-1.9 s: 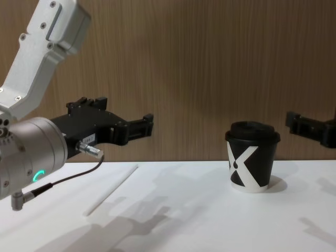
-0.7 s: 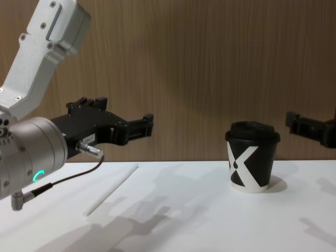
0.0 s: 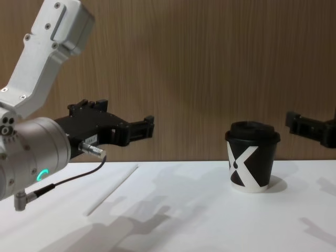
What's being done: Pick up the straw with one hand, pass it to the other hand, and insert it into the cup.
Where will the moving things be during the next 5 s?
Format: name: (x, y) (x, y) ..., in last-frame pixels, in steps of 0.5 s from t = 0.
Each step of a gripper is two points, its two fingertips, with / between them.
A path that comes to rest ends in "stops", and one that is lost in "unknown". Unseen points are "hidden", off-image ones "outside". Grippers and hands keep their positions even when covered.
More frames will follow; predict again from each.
left gripper: (151, 123)/(104, 106) (137, 134)/(89, 119) (112, 145)/(64, 130) (99, 152)/(52, 140) (93, 160)/(46, 150) (96, 169)/(51, 159) (100, 177)/(56, 167) (101, 186)/(58, 177) (103, 194)/(61, 185) (104, 200)/(63, 192) (104, 205)/(63, 196)

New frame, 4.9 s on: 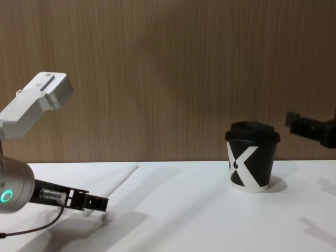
white straw: (111, 190) (111, 190) (111, 190) (111, 190) (111, 190) (111, 190) (110, 190) (108, 189) (106, 188) (110, 183) (117, 150)
left gripper: (104, 205)/(63, 196) (103, 207)/(63, 198) (100, 208)/(67, 201) (97, 208)/(70, 202) (94, 207)/(72, 203) (92, 207)/(74, 204) (89, 207)/(76, 204) (86, 207)/(78, 205) (84, 206)/(80, 204) (85, 203)/(81, 201) (88, 174)/(84, 172)

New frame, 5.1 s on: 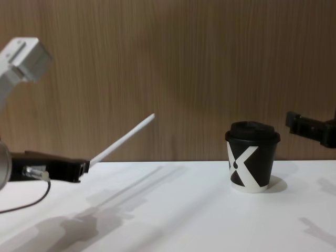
white straw: (119, 142) (140, 102) (162, 72) (180, 60) (185, 56) (186, 55) stops
left gripper: (89, 167)/(85, 165) (103, 131)/(100, 128) (120, 104)/(117, 102) (135, 94)/(131, 92) (139, 92)/(136, 90) stops
right gripper: (290, 119)/(335, 109) (290, 119)/(335, 109) (290, 119)/(335, 109) (290, 119)/(335, 109) (287, 112)/(333, 105) (276, 80)/(319, 88) (264, 50)/(304, 72) (248, 31)/(284, 62) (232, 11)/(263, 51) (218, 3)/(247, 45) (213, 5)/(241, 45)

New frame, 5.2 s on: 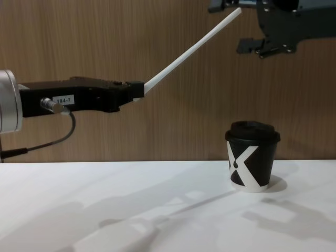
white straw: (187, 54) (187, 54) (187, 54) (187, 54) (188, 55) (188, 55) (188, 56) (194, 56) (202, 57) (209, 57) (226, 45)
left gripper: (141, 90)/(138, 88) (141, 90)/(138, 88) (141, 90)/(138, 88) (141, 90)/(138, 88) (141, 90)/(138, 88) (141, 90)/(138, 88) (141, 90)/(138, 88) (146, 91)/(134, 87) (153, 93)/(130, 86) (160, 94)/(125, 85) (161, 94)/(123, 84)
right gripper: (212, 7)/(241, 46) (211, 25)/(240, 59) (206, 25)/(236, 58) (200, 21)/(229, 56) (199, 23)/(223, 52) (203, 28)/(217, 47) (206, 34)/(212, 41) (211, 30)/(216, 34) (218, 23)/(222, 26) (224, 16)/(228, 18) (235, 2)/(239, 4)

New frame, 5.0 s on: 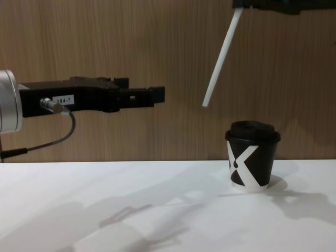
white straw: (226, 45) (245, 34) (265, 37) (277, 39) (278, 40) (274, 47) (269, 50) (268, 55) (267, 59) (268, 61) (268, 66)
right gripper: (235, 2)/(239, 4) (250, 0)/(254, 0) (266, 0)/(270, 0) (276, 0)/(281, 0) (279, 0)/(284, 0) (275, 5)/(280, 3) (270, 9)/(275, 7) (268, 17)/(272, 15) (266, 23)/(271, 21) (266, 28)/(271, 26) (266, 33)/(270, 31)

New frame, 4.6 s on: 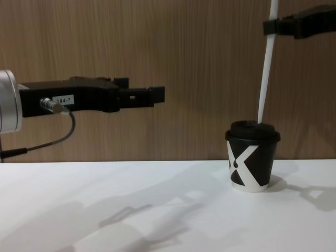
white straw: (268, 62) (267, 67) (267, 71) (265, 99) (263, 127) stops
left gripper: (161, 94)/(123, 84) (161, 94)/(123, 84) (161, 94)/(123, 84) (161, 94)/(123, 84) (161, 94)/(123, 84) (169, 73)/(129, 64) (177, 52)/(135, 44) (184, 37)/(140, 29) (188, 32)/(144, 24) (189, 30)/(145, 22) (190, 30)/(145, 22)
right gripper: (266, 28)/(271, 26) (266, 34)/(270, 32) (265, 40)/(270, 38) (259, 44)/(272, 38) (253, 49)/(274, 38) (260, 46)/(288, 33) (268, 42)/(301, 29) (273, 41)/(309, 27) stops

